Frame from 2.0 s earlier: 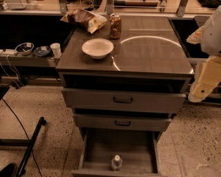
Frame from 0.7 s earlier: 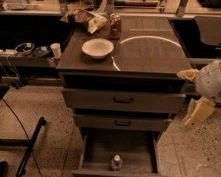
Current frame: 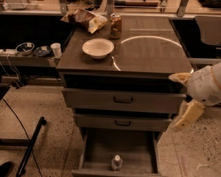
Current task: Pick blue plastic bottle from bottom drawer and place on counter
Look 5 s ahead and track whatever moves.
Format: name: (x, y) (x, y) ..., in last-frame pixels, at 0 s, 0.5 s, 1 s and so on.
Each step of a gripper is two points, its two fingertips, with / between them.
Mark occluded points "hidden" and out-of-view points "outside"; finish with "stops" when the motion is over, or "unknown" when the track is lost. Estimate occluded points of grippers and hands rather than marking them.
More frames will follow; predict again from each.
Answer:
robot gripper: (169, 77)/(173, 129) (144, 93)/(144, 139) (137, 103)/(136, 146) (139, 115)/(140, 157) (140, 129)/(145, 169) (138, 135)/(142, 175) (130, 138)/(131, 176) (127, 137)/(127, 174) (124, 140)/(121, 174) (120, 146)/(116, 172) (114, 153)/(112, 164)

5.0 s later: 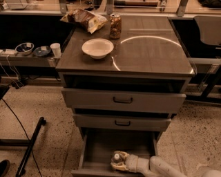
clear plastic bottle with white cap: (116, 162) (118, 161) (129, 160) (149, 147) (159, 123) (158, 118) (156, 102) (160, 78) (165, 59) (170, 40) (168, 35)
robot gripper: (114, 153)/(112, 164) (116, 151)/(113, 162) (127, 152)/(125, 164) (146, 137)/(148, 153) (154, 112)/(156, 125) (153, 106)/(155, 119) (152, 91)/(153, 104) (155, 65)/(157, 79) (161, 45)/(162, 58) (168, 26)/(168, 38) (165, 21)/(164, 31)

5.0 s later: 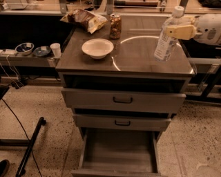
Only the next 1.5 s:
clear plastic bottle with white cap: (168, 35) (160, 40) (158, 42) (158, 42)
robot gripper: (165, 21)/(164, 31) (157, 26)/(156, 33) (155, 27)/(152, 34) (155, 27)/(152, 35)

